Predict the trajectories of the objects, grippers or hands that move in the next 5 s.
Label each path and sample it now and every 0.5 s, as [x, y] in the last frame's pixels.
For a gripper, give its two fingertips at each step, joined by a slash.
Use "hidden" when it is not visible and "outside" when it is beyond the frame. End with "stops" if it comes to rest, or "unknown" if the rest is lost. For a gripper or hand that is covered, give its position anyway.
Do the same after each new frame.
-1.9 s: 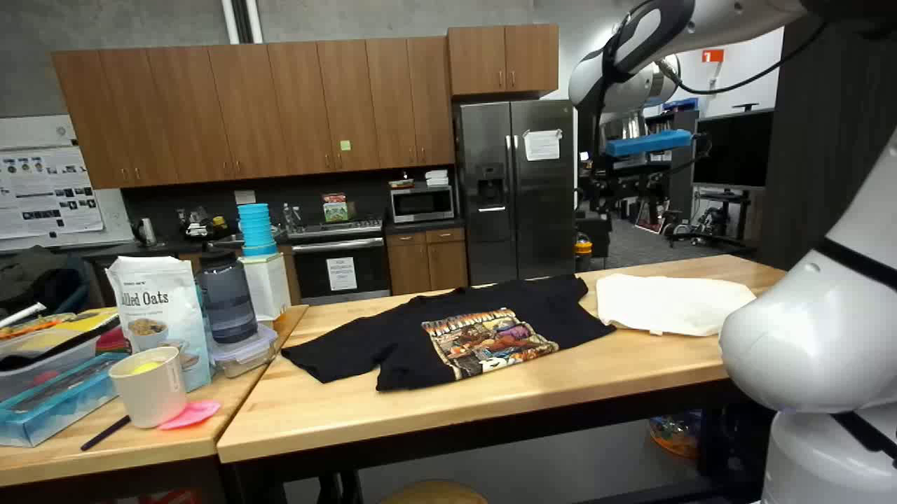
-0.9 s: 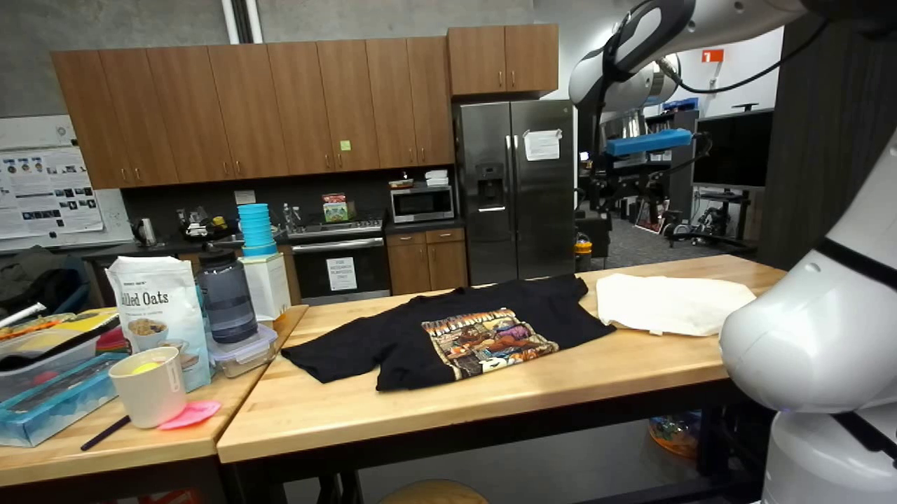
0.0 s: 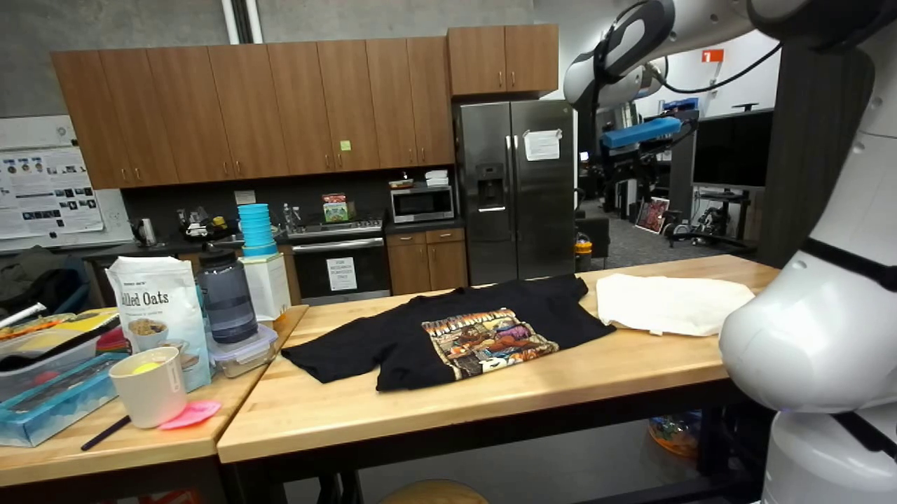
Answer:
gripper: [646, 206]/[609, 215] [626, 208]/[595, 217] [620, 216]/[591, 225] [622, 226]/[593, 234] [620, 237]/[590, 243] [616, 246]/[587, 251] [609, 252]/[581, 256] [604, 261]/[576, 265] [597, 268]/[571, 272] [592, 276]/[566, 279] [591, 286]/[564, 287]

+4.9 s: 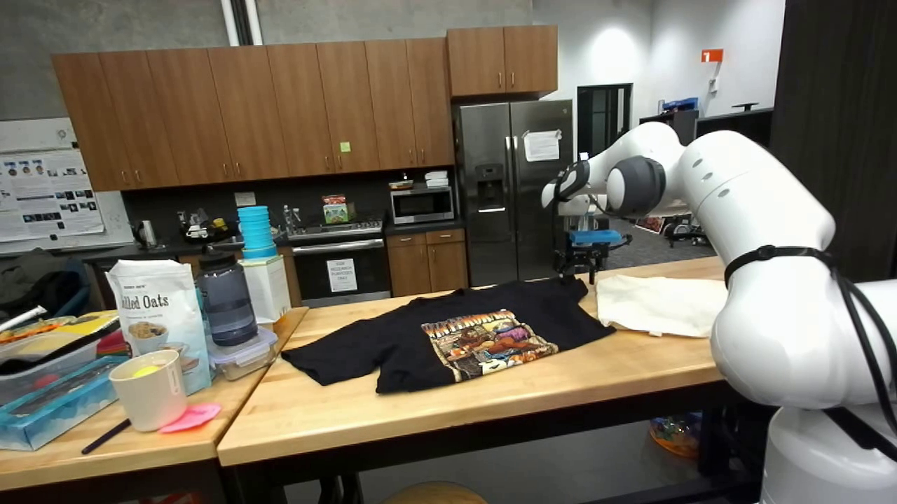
gripper: [591, 285]/[564, 286] [581, 292]/[564, 291] [574, 288]/[572, 288] [564, 259]/[562, 259] [520, 235]/[519, 234] [466, 229]/[464, 228] [454, 253]/[453, 252] [460, 274]/[453, 269] [438, 263]/[423, 258] [429, 254]/[412, 256] [410, 243]/[395, 248]

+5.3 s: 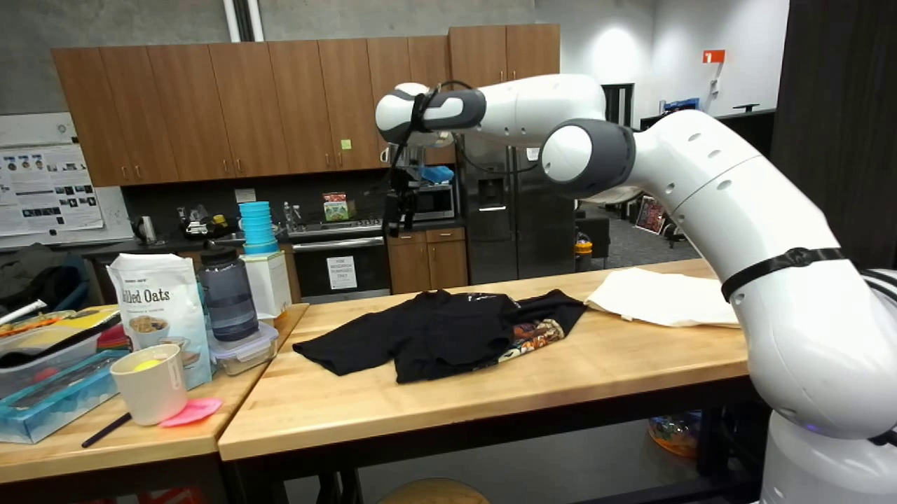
gripper: [408, 231]/[395, 237] [471, 182]/[454, 190] [521, 207]/[499, 211] [478, 244]/[456, 244] [442, 268]/[422, 268] [420, 293]/[404, 298] [410, 300]/[399, 312] [403, 311]/[390, 326] [381, 319]/[362, 336] [375, 331]/[353, 348] [363, 339]/[338, 353]

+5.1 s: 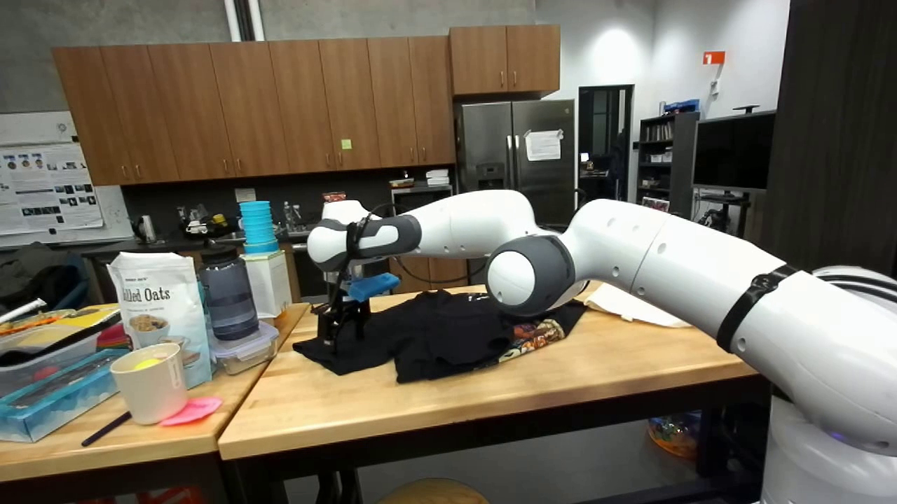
black printed t-shirt: [439, 333] [439, 333] [439, 333] [437, 335] [436, 335] [437, 334] [450, 328] [462, 313] [472, 295] [478, 294] [483, 293]
gripper: [358, 339]/[333, 353] [353, 344]/[327, 358] [356, 347]/[331, 361] [354, 348]/[342, 356] [350, 352]/[350, 352] [349, 351]/[349, 351] [363, 307]/[362, 307] [396, 239]/[395, 240] [452, 212]/[452, 212] [485, 220]/[485, 220] [491, 221]/[490, 221]

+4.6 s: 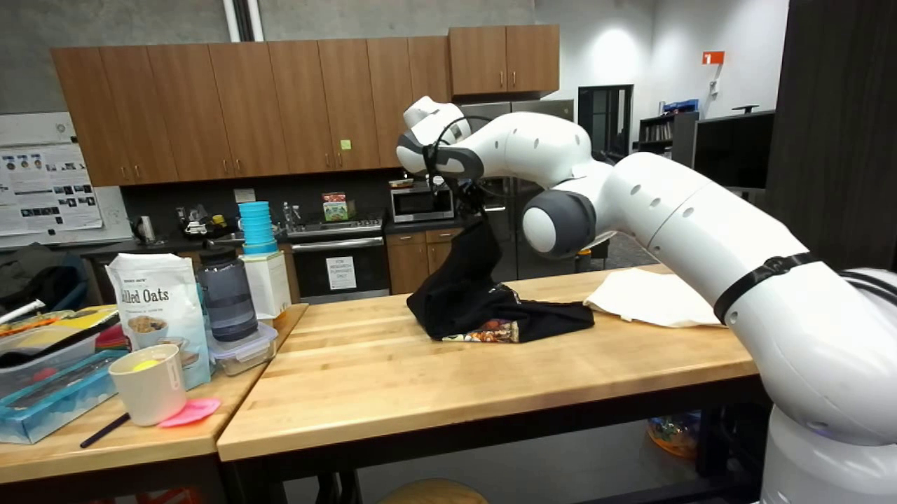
black printed t-shirt: [479, 294] [484, 292] [489, 296] [495, 310] stops
gripper: [486, 220]/[486, 221] [494, 222]/[494, 222] [510, 224]/[510, 224] [523, 222]/[519, 225] [519, 206]/[501, 217] [473, 191]/[449, 200] [426, 211]/[406, 213] [450, 203]/[439, 208] [471, 181]/[456, 195] [501, 186]/[481, 205] [524, 196]/[502, 217]

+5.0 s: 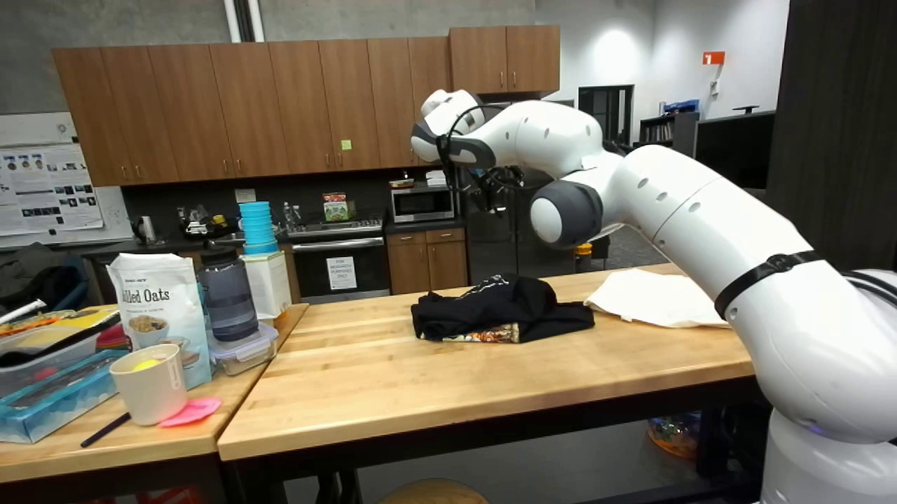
gripper: [524, 196]/[502, 217] [546, 199]/[522, 219] [563, 204]/[535, 221] [572, 210]/[544, 222] [584, 207]/[558, 219] [591, 206]/[565, 217] [550, 213]/[520, 222] [469, 233]/[437, 242] [442, 230]/[409, 243] [458, 192]/[431, 203] [469, 150]/[455, 161]

